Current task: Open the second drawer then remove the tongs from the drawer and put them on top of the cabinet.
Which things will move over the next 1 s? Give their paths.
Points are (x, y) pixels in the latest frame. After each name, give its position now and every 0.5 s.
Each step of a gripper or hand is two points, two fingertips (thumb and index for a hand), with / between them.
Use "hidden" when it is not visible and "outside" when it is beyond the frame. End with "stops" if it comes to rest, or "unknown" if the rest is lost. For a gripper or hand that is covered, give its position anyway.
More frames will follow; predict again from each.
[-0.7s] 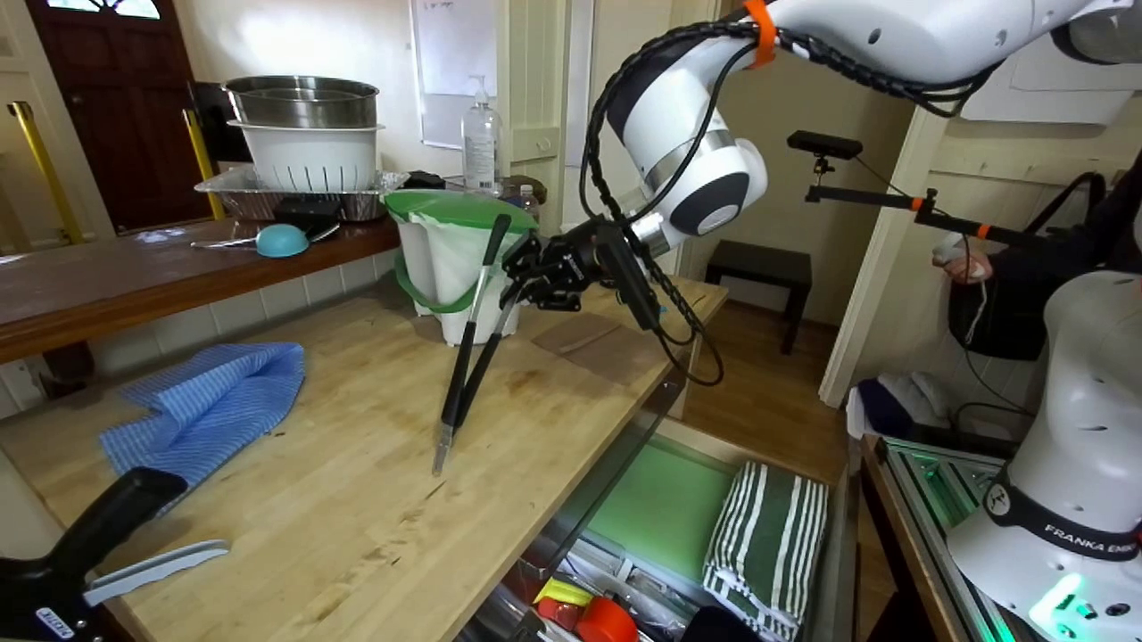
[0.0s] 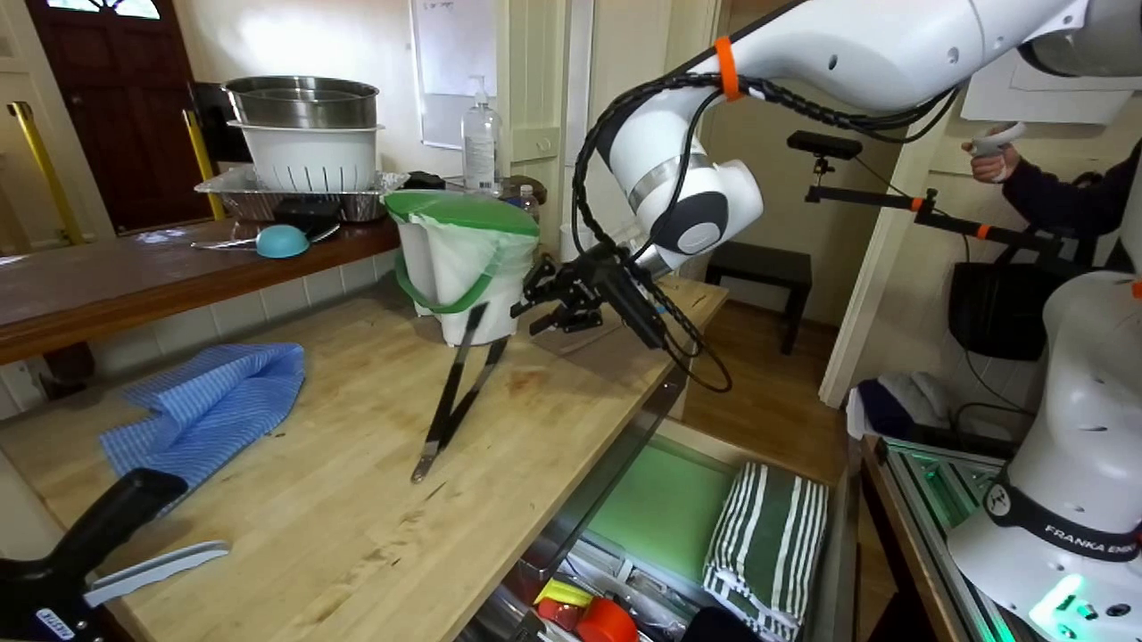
black and metal tongs: (457, 392) (441, 410) (441, 410)
human hand: (985, 143)/(965, 148) (1044, 143)/(1023, 150) (1049, 148)/(1028, 155)
gripper: (531, 328)/(514, 313) (610, 258)/(562, 233) (661, 313)/(613, 321)

